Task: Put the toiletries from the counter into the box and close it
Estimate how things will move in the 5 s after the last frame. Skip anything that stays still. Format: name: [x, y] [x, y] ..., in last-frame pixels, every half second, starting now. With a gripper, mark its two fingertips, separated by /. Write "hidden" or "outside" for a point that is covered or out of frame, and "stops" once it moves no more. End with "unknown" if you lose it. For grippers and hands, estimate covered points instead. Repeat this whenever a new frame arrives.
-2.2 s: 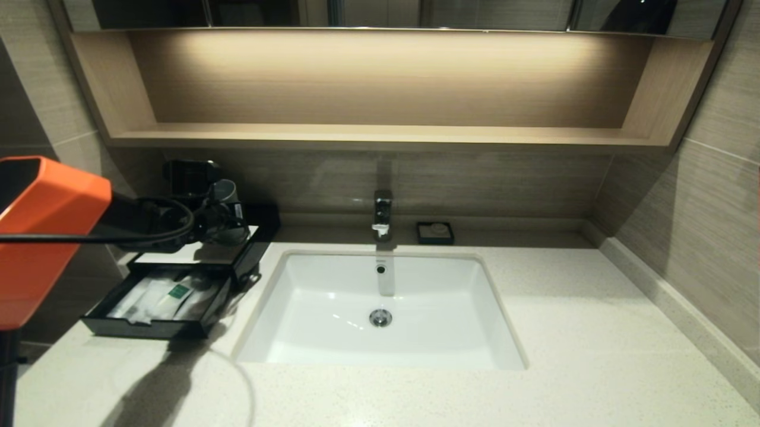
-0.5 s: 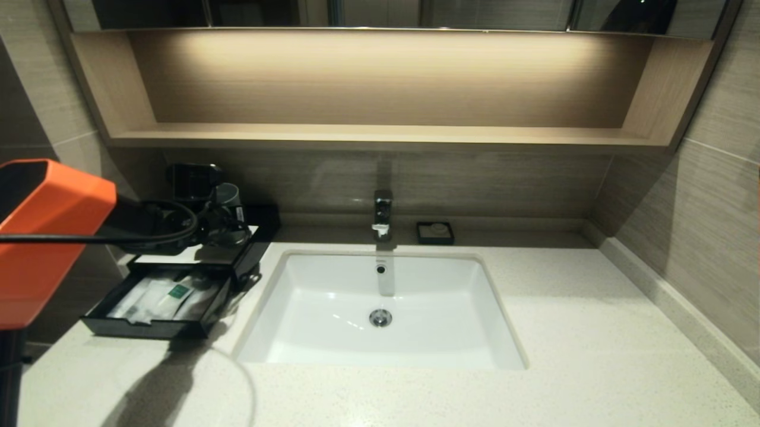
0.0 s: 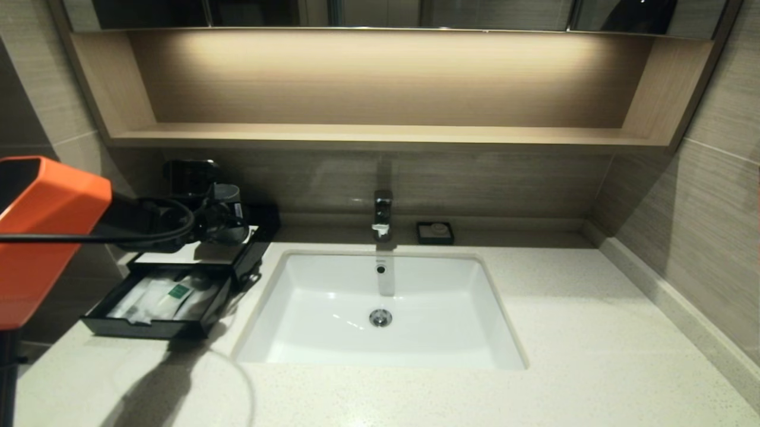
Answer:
robot's left gripper: [202, 216]/[245, 211] [190, 211]/[240, 205] [168, 224]/[226, 217] [154, 232]/[217, 225] [179, 238]/[211, 234] [206, 233]/[207, 233] [215, 238]/[216, 238] [224, 239]/[226, 239] [229, 243]/[230, 243] [230, 238]/[231, 237] [231, 232]/[232, 232]

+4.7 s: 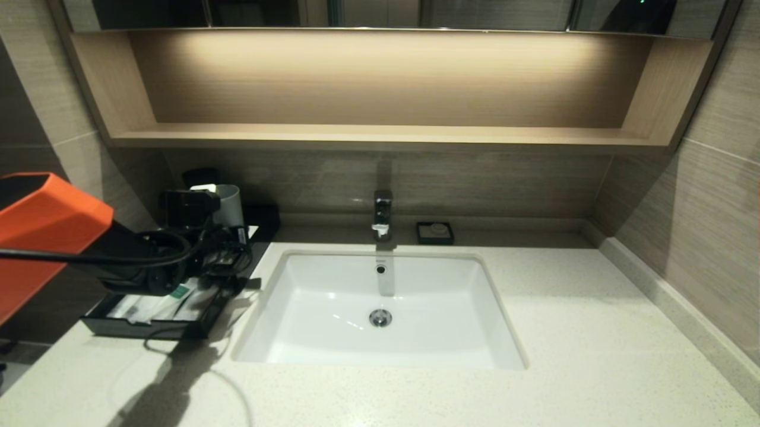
robot's left gripper: [230, 234]/[231, 234] [231, 231]/[233, 231] [230, 221]/[231, 221] [233, 219]/[234, 219] [223, 223]/[224, 223] [200, 228]/[202, 228] [185, 231]/[186, 230] [190, 235]/[192, 235] [198, 235]/[199, 235] [202, 229]/[204, 229] [206, 228]/[208, 227]

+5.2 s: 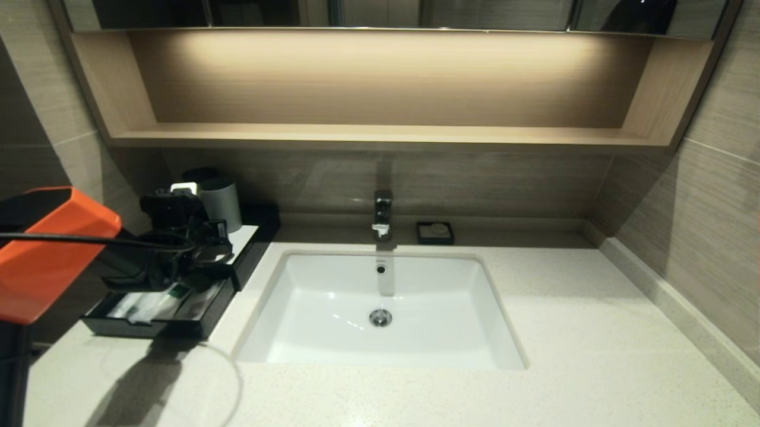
gray cup: [221, 205] [222, 205] [222, 205] [224, 204] [228, 202] [230, 200] [232, 199] stops
robot's left gripper: [207, 226]/[209, 226] [207, 223]/[208, 223] [207, 224]/[208, 224] [216, 221]/[217, 221] [220, 217]/[221, 217] [222, 217]/[223, 217] [223, 213]/[224, 213] stops

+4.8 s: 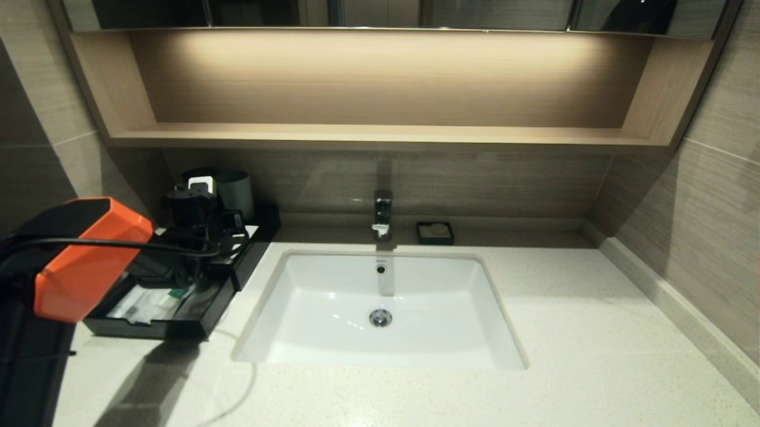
robot's left gripper: [225, 212]/[226, 211] [213, 214]/[214, 214] [181, 228]/[183, 227] [153, 267]/[155, 267] [136, 290]/[137, 289] [132, 307]/[134, 306] [129, 328]/[131, 327] [140, 336]/[142, 335] [146, 339]/[148, 338] [153, 339]/[155, 339] [158, 342]/[160, 342]

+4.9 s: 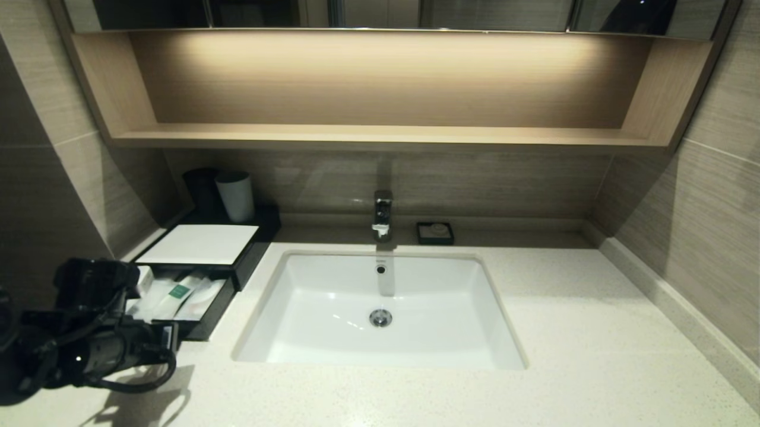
black toiletry box drawer: [164, 304] [164, 304] [165, 301] [167, 299] [169, 296] [175, 290] [179, 285] [182, 282] [185, 279] stops
robot's left gripper: [157, 342]/[158, 342] [160, 339]/[162, 339] [163, 334]/[165, 334] [167, 328]/[168, 328] [171, 321]/[173, 321] [178, 311]/[180, 310] [178, 301]/[180, 301] [185, 297]/[187, 297] [190, 294]/[191, 294] [193, 291]/[194, 291] [194, 289]/[196, 289]

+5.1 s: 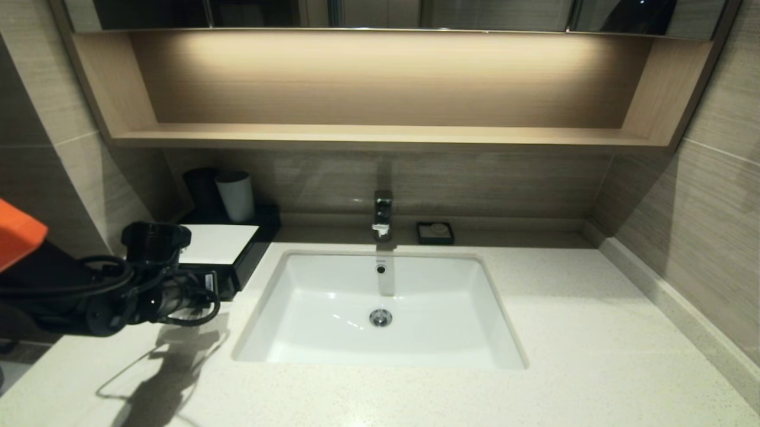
robot's left gripper: [195, 288]/[196, 288] [196, 286]/[197, 286] [194, 280]/[196, 280] [196, 280]/[197, 280] [197, 278]/[198, 278] [199, 277]/[200, 276] [195, 278]/[196, 278] [186, 281]/[188, 281] [178, 266]/[179, 266] [145, 250]/[147, 249] [112, 245]/[115, 245]

